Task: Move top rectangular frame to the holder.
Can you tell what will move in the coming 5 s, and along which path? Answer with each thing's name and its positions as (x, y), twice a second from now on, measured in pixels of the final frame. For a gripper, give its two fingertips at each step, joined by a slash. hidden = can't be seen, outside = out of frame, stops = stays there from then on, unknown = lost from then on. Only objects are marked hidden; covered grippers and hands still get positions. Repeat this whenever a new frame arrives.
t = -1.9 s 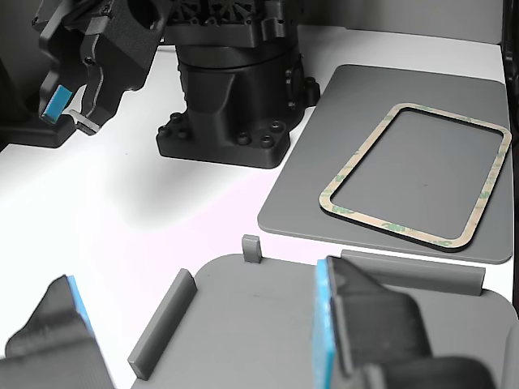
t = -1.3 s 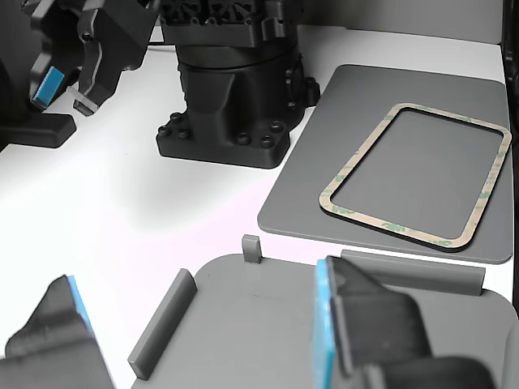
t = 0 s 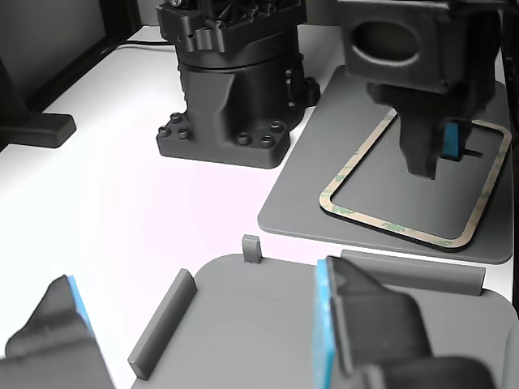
rectangular frame with adhesive backing: (421, 171) (421, 171) (421, 171) (421, 171) (421, 170) (422, 169) (423, 168) (441, 127) (451, 102) (421, 146) (388, 218)
left gripper: (423, 177)/(452, 160) (416, 193)/(442, 176) (409, 209)/(433, 192) (402, 225)/(423, 208) (403, 230)/(420, 215) (403, 234)/(417, 222) (404, 238)/(414, 229) (397, 182)/(409, 174) (366, 142)/(382, 137) (258, 176)/(280, 173) (211, 233)/(233, 234)

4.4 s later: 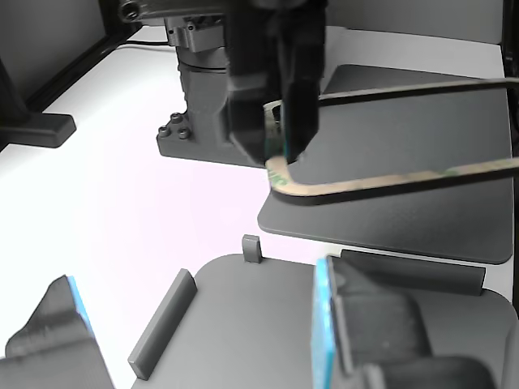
rectangular frame with adhesive backing: (428, 132) (395, 203) (361, 275) (334, 333) (335, 339) (335, 344) (336, 345) (338, 346) (338, 349) (338, 352) (337, 354)
left gripper: (268, 165)/(289, 161) (221, 222)/(242, 222) (174, 279)/(195, 282) (137, 325)/(158, 332) (139, 330)/(159, 336) (141, 336)/(161, 341) (143, 335)/(163, 341) (145, 336)/(165, 342) (145, 339)/(166, 345) (135, 328)/(154, 335) (79, 261)/(92, 269)

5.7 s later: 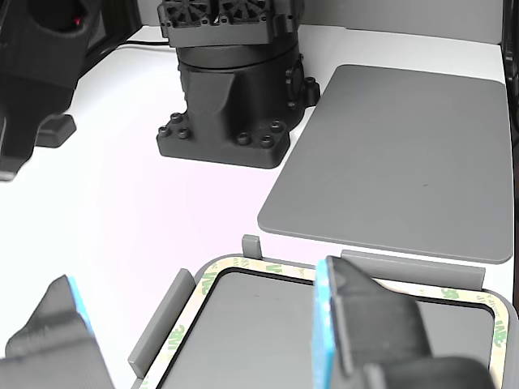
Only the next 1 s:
left gripper: (0, 166)/(5, 178) (21, 143)/(43, 156) (42, 120)/(82, 133)

